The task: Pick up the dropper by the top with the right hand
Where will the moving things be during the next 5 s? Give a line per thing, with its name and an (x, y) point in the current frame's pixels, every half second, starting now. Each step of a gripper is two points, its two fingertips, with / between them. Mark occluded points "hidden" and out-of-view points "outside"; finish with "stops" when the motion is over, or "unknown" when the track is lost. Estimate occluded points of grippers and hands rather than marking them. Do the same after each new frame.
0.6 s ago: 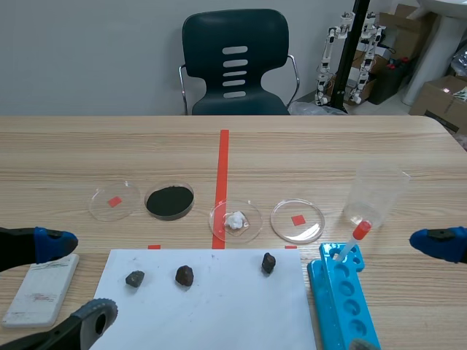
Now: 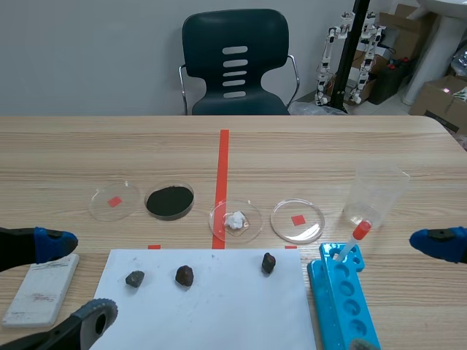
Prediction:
robot's right gripper: (369, 345)/(423, 242) (377, 349)/(430, 248) (412, 319)/(465, 250) (359, 272)/(412, 224) (344, 241)/(393, 205) (337, 249)/(383, 212) (339, 248)/(379, 217) (346, 242)/(374, 220) (351, 238)/(371, 222) (353, 236)/(367, 225) (356, 234)/(364, 228)

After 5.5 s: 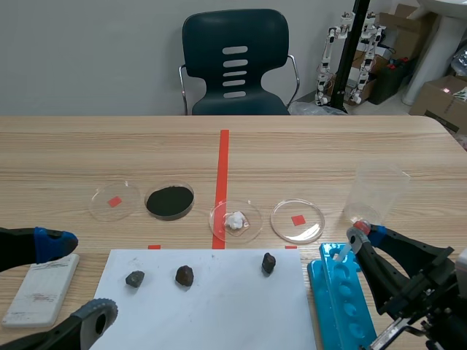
clear dropper with red top: (350, 245) (350, 240) (352, 226) (364, 219) (367, 249) (361, 285) (363, 278) stops
robot's right gripper: (359, 232)/(361, 230) (358, 232)/(361, 230) (359, 209)/(361, 207) (376, 194)/(378, 192) (363, 258)/(366, 254) (367, 271)/(370, 266) stops

